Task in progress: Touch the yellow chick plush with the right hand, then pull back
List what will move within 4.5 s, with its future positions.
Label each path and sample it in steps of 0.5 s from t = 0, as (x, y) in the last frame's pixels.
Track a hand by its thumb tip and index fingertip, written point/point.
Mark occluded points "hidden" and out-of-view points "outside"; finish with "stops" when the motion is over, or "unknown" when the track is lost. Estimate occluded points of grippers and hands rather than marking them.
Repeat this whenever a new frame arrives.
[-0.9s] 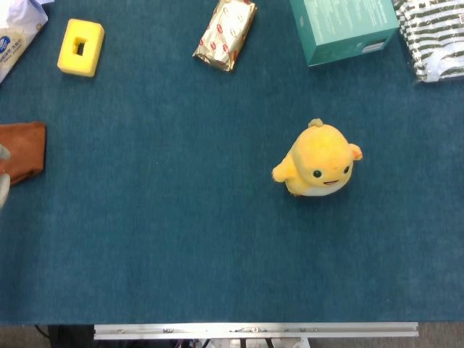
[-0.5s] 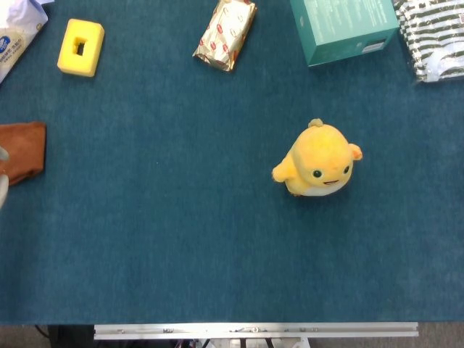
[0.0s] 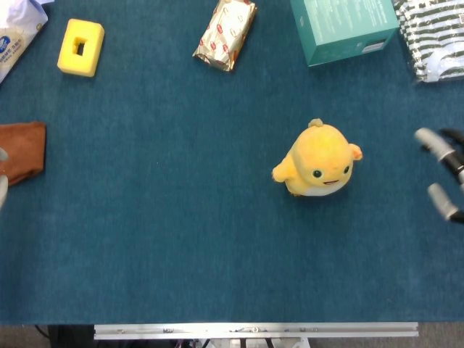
right robot hand: (432, 187)/(418, 133) (384, 233)/(352, 197) (350, 245)/(318, 215) (337, 227)/(306, 198) (342, 226)/(312, 196) (344, 233)/(314, 202) (339, 220)/(307, 189) (369, 227)/(340, 193) (418, 176)/(399, 133) outside

